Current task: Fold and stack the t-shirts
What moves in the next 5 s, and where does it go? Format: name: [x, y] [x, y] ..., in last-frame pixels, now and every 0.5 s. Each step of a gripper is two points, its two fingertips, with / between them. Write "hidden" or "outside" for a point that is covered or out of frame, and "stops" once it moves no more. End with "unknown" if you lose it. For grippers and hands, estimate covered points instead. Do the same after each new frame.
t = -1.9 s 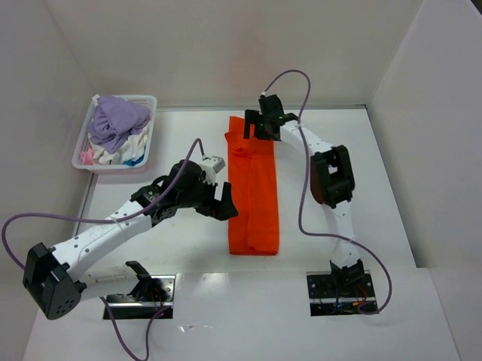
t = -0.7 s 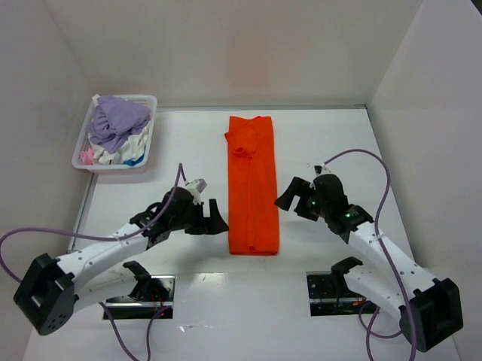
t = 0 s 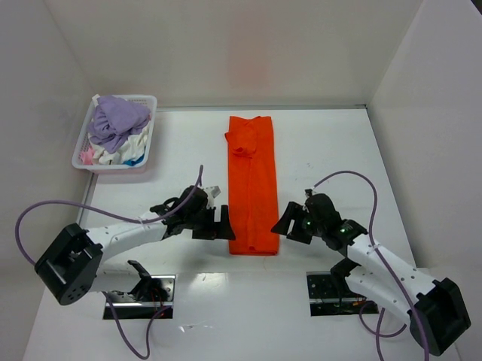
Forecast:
orange t-shirt: [252, 185] [252, 185] [252, 185] [252, 185] [252, 185] [252, 185] [252, 185] [252, 185] [251, 174] [251, 167] [251, 164]
robot's left gripper: [215, 238]/[235, 238] [221, 243]/[241, 244] [223, 243]/[242, 244] [226, 251]/[246, 249] [220, 251]/[240, 245] [226, 249]/[242, 243] [232, 249]/[242, 245] [234, 249]/[234, 249] [237, 229]/[237, 229] [229, 203]/[229, 203] [232, 189]/[232, 189]
robot's right gripper: [272, 230]/[286, 236] [273, 237]/[287, 243] [271, 243]/[285, 248] [270, 244]/[282, 248] [269, 243]/[281, 247] [270, 244]/[278, 247] [272, 246]/[275, 247] [274, 247]/[274, 247] [265, 223]/[265, 223] [272, 202]/[272, 202] [273, 185]/[273, 185]

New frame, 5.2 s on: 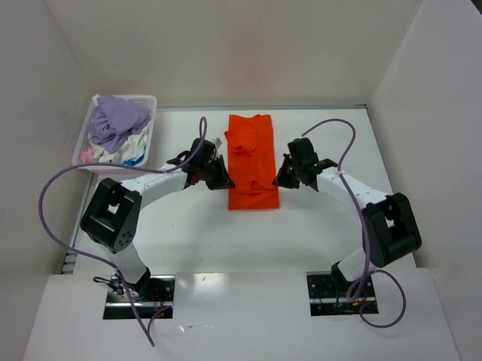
orange t-shirt: [252, 162] [252, 160] [251, 158] [251, 157] [251, 154] stops
robot's left gripper: [234, 186]/[234, 186] [230, 179]/[230, 179] [229, 171]/[229, 171] [230, 170]/[230, 170] [230, 166]/[230, 166] [228, 164]/[230, 164] [223, 159]/[234, 156] [225, 163]/[237, 159] [228, 161]/[239, 158] [229, 164]/[240, 161] [225, 165]/[239, 164]
robot's right gripper: [275, 183]/[275, 183] [273, 174]/[273, 174] [271, 168]/[271, 168] [272, 166]/[272, 166] [271, 161]/[271, 161] [273, 160]/[274, 161] [273, 148]/[280, 151] [268, 150]/[274, 153] [266, 157]/[268, 158] [260, 147]/[260, 147] [263, 135]/[266, 136]

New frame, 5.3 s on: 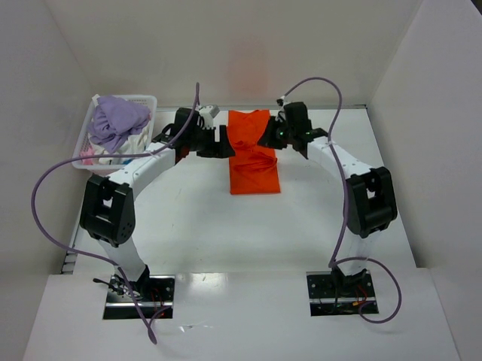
robot's left gripper: [219, 153]/[235, 154] [215, 156]/[232, 158] [215, 156]/[232, 158] [213, 156]/[231, 158] [212, 156]/[230, 158] [211, 157]/[229, 160] [213, 161]/[230, 164] [215, 169]/[232, 171] [219, 176]/[236, 174] [220, 181]/[237, 179] [226, 184]/[242, 182]
robot's right gripper: [258, 144]/[259, 144] [258, 173]/[259, 173] [261, 174]/[261, 174] [259, 169]/[259, 169] [255, 161]/[255, 161] [255, 152]/[256, 152] [253, 149]/[257, 149] [262, 138]/[284, 141] [268, 174]/[288, 179] [268, 175]/[283, 180] [269, 182]/[278, 185]

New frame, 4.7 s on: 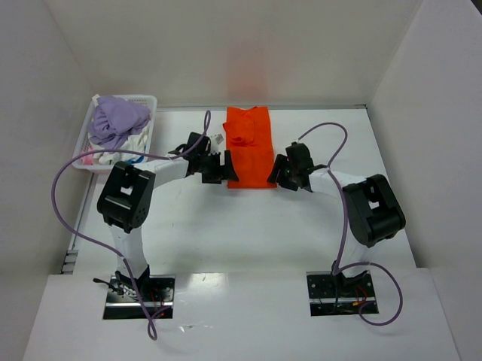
orange t-shirt: [250, 147] [250, 147] [250, 147] [249, 148] [246, 159] [250, 176] [250, 178] [250, 172] [248, 165] [246, 162] [243, 160]
robot's left gripper: [222, 182]/[238, 180] [226, 185]/[240, 183] [229, 184]/[236, 182] [232, 186]/[232, 186] [230, 195]/[230, 195] [229, 202]/[229, 202] [231, 188]/[231, 188] [231, 172]/[231, 172] [226, 165]/[226, 165] [224, 161]/[224, 161] [223, 169]/[223, 169]
robot's right gripper: [268, 180]/[281, 185] [268, 182]/[276, 185] [270, 183]/[272, 184] [271, 184]/[271, 184] [271, 190]/[271, 190] [276, 201]/[276, 201] [277, 183]/[277, 183] [273, 165]/[273, 165] [268, 152]/[268, 152] [266, 149]/[266, 149] [270, 166]/[270, 166]

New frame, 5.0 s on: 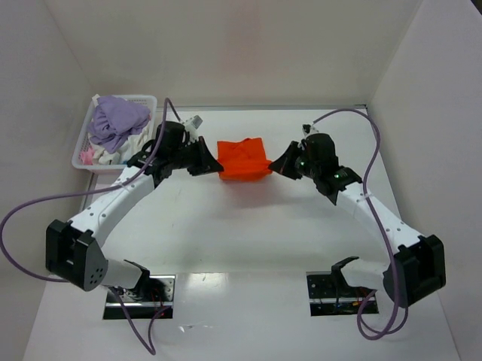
orange t-shirt: [243, 160] [240, 184] [241, 194] [242, 196] [242, 187] [238, 189] [235, 192] [234, 193] [233, 191] stops
robot's left gripper: [223, 169]/[223, 169] [214, 178]/[214, 178] [219, 184]/[219, 184] [222, 187]/[222, 187] [220, 188]/[220, 188] [222, 203]/[222, 203] [217, 198]/[217, 198] [209, 194]/[209, 194] [203, 182]/[203, 182] [191, 183]/[204, 167] [188, 176]/[204, 164]
robot's right gripper: [270, 166]/[270, 166] [267, 176]/[267, 176] [265, 179]/[265, 179] [265, 177]/[265, 177] [268, 168]/[268, 168] [273, 185]/[273, 185] [266, 184]/[266, 184] [258, 177]/[258, 177] [253, 171]/[253, 171] [253, 158]/[267, 162] [255, 165]/[265, 167]

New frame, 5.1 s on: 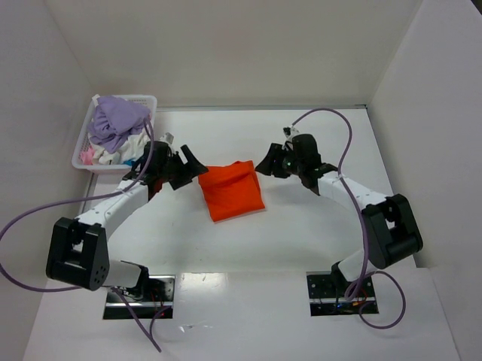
robot's left gripper: [192, 179]/[207, 169] [201, 182]/[203, 181] [206, 174]/[209, 172] [203, 167]/[208, 164] [190, 160]/[203, 154] [192, 181]/[201, 177] [198, 176]/[205, 172] [204, 170]/[211, 166] [202, 171]/[215, 165] [207, 169]/[219, 165] [208, 166]/[220, 162]
robot's right gripper: [256, 168]/[264, 170] [246, 181]/[246, 181] [242, 172]/[242, 172] [245, 168]/[245, 168] [247, 154]/[251, 154] [265, 173]/[265, 173] [267, 188]/[267, 188] [259, 195]/[259, 195] [257, 171]/[271, 173] [245, 170]/[261, 171] [239, 159]/[254, 160]

